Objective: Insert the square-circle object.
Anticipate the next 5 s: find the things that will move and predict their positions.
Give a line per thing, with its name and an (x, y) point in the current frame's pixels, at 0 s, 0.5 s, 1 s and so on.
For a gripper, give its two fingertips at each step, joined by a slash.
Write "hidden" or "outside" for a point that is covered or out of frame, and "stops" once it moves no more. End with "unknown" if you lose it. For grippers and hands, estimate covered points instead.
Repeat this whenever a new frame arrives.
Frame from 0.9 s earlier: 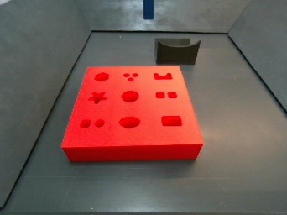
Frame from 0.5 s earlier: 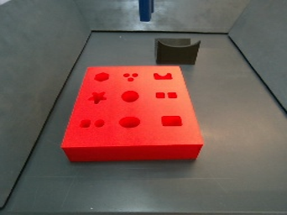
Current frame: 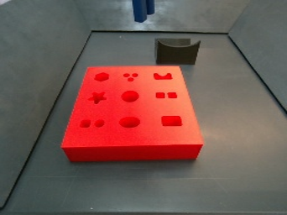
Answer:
blue square-circle peg: (143, 0) (133, 16) (117, 54) (104, 53) (91, 57) (83, 75) (83, 94) (84, 100) (86, 100) (88, 100) (90, 99)
gripper: outside (144, 6)/(130, 1) (127, 57)/(119, 48) (121, 75)/(118, 63) (85, 45)/(92, 31) (77, 88)/(85, 70) (79, 99)/(85, 81) (80, 107)/(84, 90) (81, 107)/(85, 90) (87, 108)/(89, 90) (85, 108)/(88, 90)

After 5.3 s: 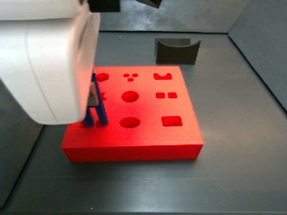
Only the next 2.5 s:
blue square-circle peg: (91, 99) (92, 100) (87, 101) (82, 108) (84, 116) (90, 118)
gripper: (89, 107)/(92, 90) (91, 106)/(96, 89) (82, 107)/(88, 91) (78, 117)/(84, 101) (83, 125)/(90, 108) (90, 127)/(97, 111)

